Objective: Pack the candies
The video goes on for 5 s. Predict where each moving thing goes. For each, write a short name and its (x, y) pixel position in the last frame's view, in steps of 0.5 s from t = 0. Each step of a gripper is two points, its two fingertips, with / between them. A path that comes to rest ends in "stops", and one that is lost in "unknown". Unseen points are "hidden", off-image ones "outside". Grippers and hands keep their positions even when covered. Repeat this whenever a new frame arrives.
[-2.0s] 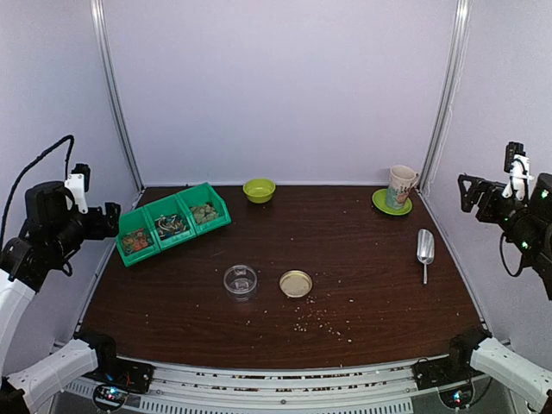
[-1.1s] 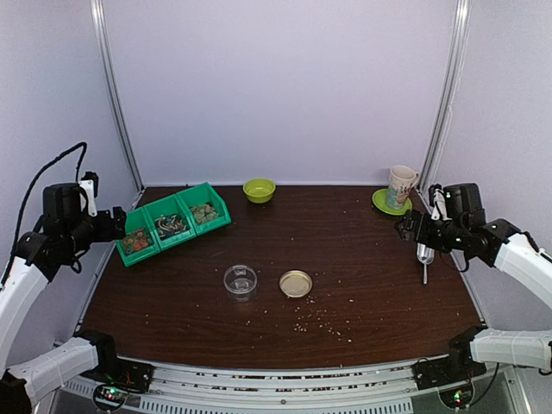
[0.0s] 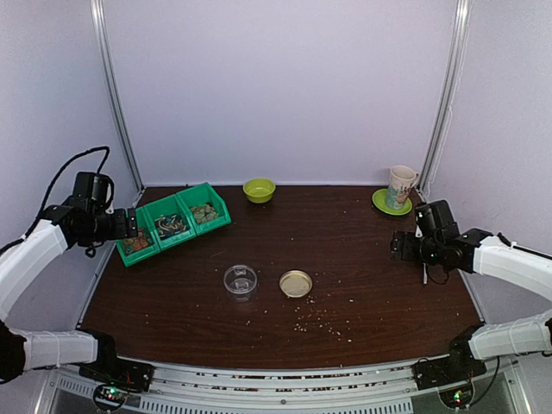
metal scoop: (425, 251) (425, 251) (425, 251) (425, 251) (425, 251) (425, 251) (423, 250) (422, 250) (399, 242) (350, 233) (297, 237)
robot's left gripper: (102, 229)/(135, 224) (115, 225)/(147, 216) (123, 229)/(154, 220) (123, 225)/(153, 216) (122, 223)/(153, 214) (122, 223)/(153, 213) (122, 222)/(152, 212) (122, 222)/(152, 212) (122, 222)/(152, 212) (134, 218)/(161, 210) (179, 216)/(197, 215)
robot's right gripper: (391, 244)/(423, 247) (407, 249)/(439, 257) (416, 265)/(438, 272) (414, 270)/(431, 276) (414, 269)/(428, 273) (415, 271)/(427, 275) (416, 273)/(423, 275) (417, 273)/(420, 274) (403, 270)/(406, 270) (365, 261)/(367, 260) (324, 263)/(326, 261)

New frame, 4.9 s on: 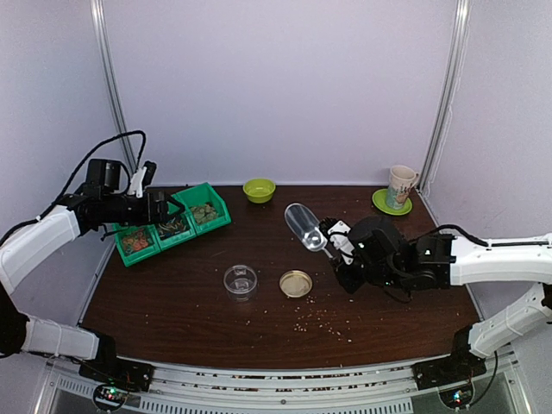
metal scoop: (307, 231) (273, 252) (259, 267) (253, 267) (250, 267) (252, 269) (254, 271) (254, 269) stops
robot's left gripper: (163, 213)/(185, 209) (208, 232)/(221, 236) (225, 248)/(234, 254) (229, 254)/(236, 258) (234, 259)/(237, 261) (234, 260)/(235, 261) (237, 261)/(237, 262) stops
robot's right gripper: (333, 261)/(335, 259) (305, 279)/(306, 276) (297, 286)/(298, 283) (292, 285)/(294, 282) (288, 286)/(290, 283) (286, 287)/(290, 279) (297, 296)/(307, 274) (280, 289)/(289, 270) (278, 278)/(284, 267) (279, 281)/(284, 270) (278, 284)/(282, 276)

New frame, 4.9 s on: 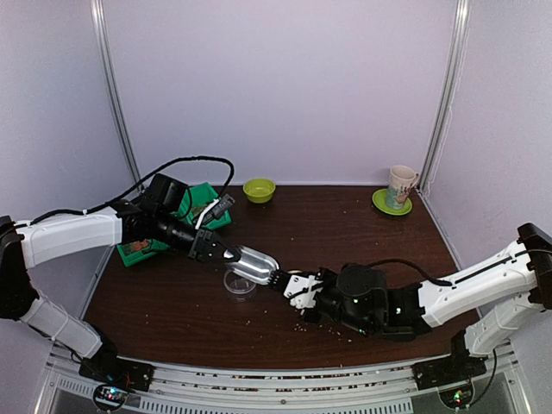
metal scoop: (257, 267) (257, 267) (257, 266) (257, 266) (256, 265) (271, 256) (292, 250) (304, 248) (314, 251) (317, 254) (314, 257)
robot's left gripper: (239, 258)/(239, 258) (239, 258)/(239, 258) (239, 258)/(239, 258) (239, 258)/(239, 259) (239, 257)/(240, 258) (228, 243)/(235, 250) (181, 222)/(204, 223) (129, 215)/(158, 209) (113, 207)/(141, 199) (129, 216)/(154, 208) (139, 227)/(162, 217)
robot's right gripper: (278, 284)/(282, 276) (278, 284)/(282, 275) (277, 281)/(281, 274) (278, 279)/(280, 275) (278, 278)/(279, 275) (294, 268)/(296, 265) (313, 269)/(315, 267) (325, 263)/(328, 260) (332, 268)/(335, 265) (337, 269)/(339, 267) (331, 274)/(333, 271)

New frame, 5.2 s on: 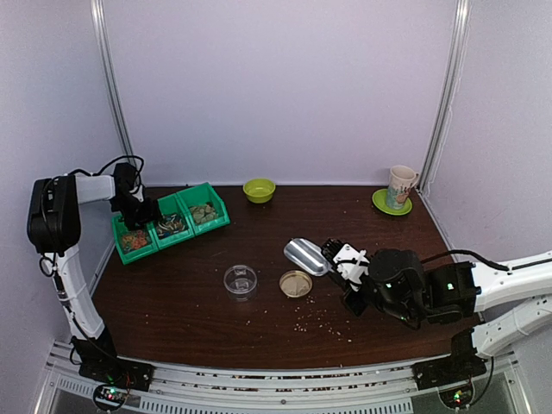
metal scoop: (311, 259) (311, 258) (311, 257) (311, 258) (309, 259) (309, 262) (308, 265) (306, 268) (302, 273) stops
green three-compartment candy bin: (170, 223) (174, 222) (178, 223) (182, 227) (186, 234) stops
robot's left gripper: (144, 227)/(164, 220) (149, 225)/(160, 222) (155, 227)/(162, 225) (159, 235)/(166, 232) (150, 230)/(179, 220) (139, 201)/(168, 200) (130, 219)/(157, 217) (132, 222)/(158, 217) (121, 215)/(148, 211) (123, 231)/(142, 227) (130, 244)/(137, 241)
robot's right gripper: (330, 274)/(332, 271) (330, 273)/(332, 270) (329, 272)/(332, 269) (330, 273)/(332, 271) (328, 274)/(330, 271) (327, 276)/(329, 273) (327, 280)/(329, 277) (325, 282)/(327, 280) (320, 285)/(322, 283) stops

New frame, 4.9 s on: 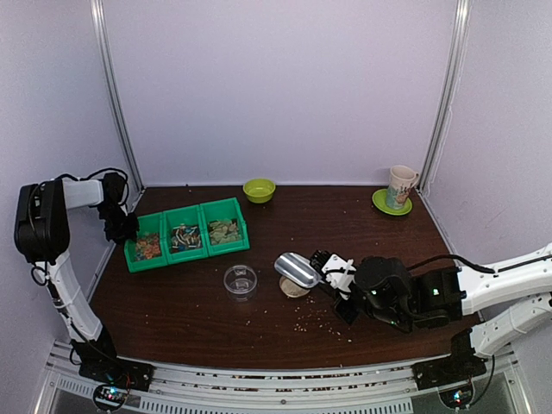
green three-compartment candy bin: (186, 235) (189, 238) (195, 243) (198, 245) (198, 245) (198, 245) (199, 246) (201, 246) (204, 244) (205, 242) (200, 238)
robot's left gripper: (130, 244)/(137, 241) (133, 257)/(136, 255) (141, 267)/(149, 262) (123, 239)/(152, 223) (132, 228)/(160, 229) (143, 238)/(163, 242) (150, 243)/(163, 246) (157, 254)/(169, 256) (161, 255)/(173, 257) (165, 254)/(171, 255) (167, 255)/(169, 256)

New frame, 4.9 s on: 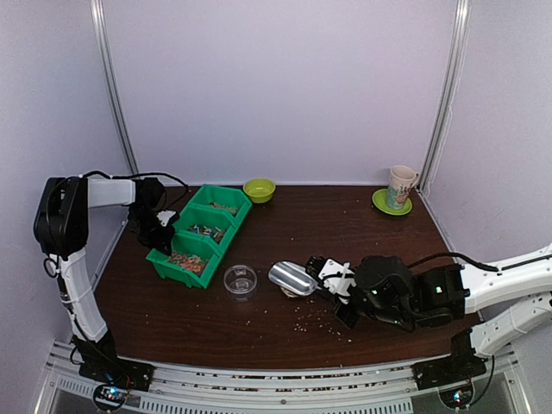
metal scoop: (297, 279) (291, 281) (282, 267) (277, 262) (285, 255) (313, 240) (327, 236) (315, 245) (300, 255) (285, 265) (277, 270)
green three-compartment candy bin: (201, 236) (197, 247) (202, 227) (194, 232) (175, 250) (184, 256) (205, 260) (217, 264) (227, 267) (237, 269) (250, 254)
clear plastic jar: (241, 283) (241, 283) (241, 283) (241, 283) (241, 283) (241, 283) (255, 284) (275, 285) (295, 287) (310, 288) (310, 289)
robot's left gripper: (168, 254)/(170, 254) (167, 270)/(169, 270) (182, 263)/(184, 262) (171, 266)/(173, 265) (145, 275)/(148, 275) (153, 279)/(156, 279) (173, 285)/(176, 285) (222, 281)/(225, 281) (212, 282)/(215, 283) (205, 293)/(208, 293) (237, 283)/(239, 283)
robot's right gripper: (317, 292)/(319, 289) (311, 293)/(313, 290) (304, 279)/(306, 275) (300, 273)/(301, 270) (307, 267)/(309, 264) (334, 252)/(336, 249) (347, 251)/(349, 248) (348, 251)/(351, 248) (333, 266)/(335, 263) (307, 272)/(308, 269) (298, 275)/(299, 272)

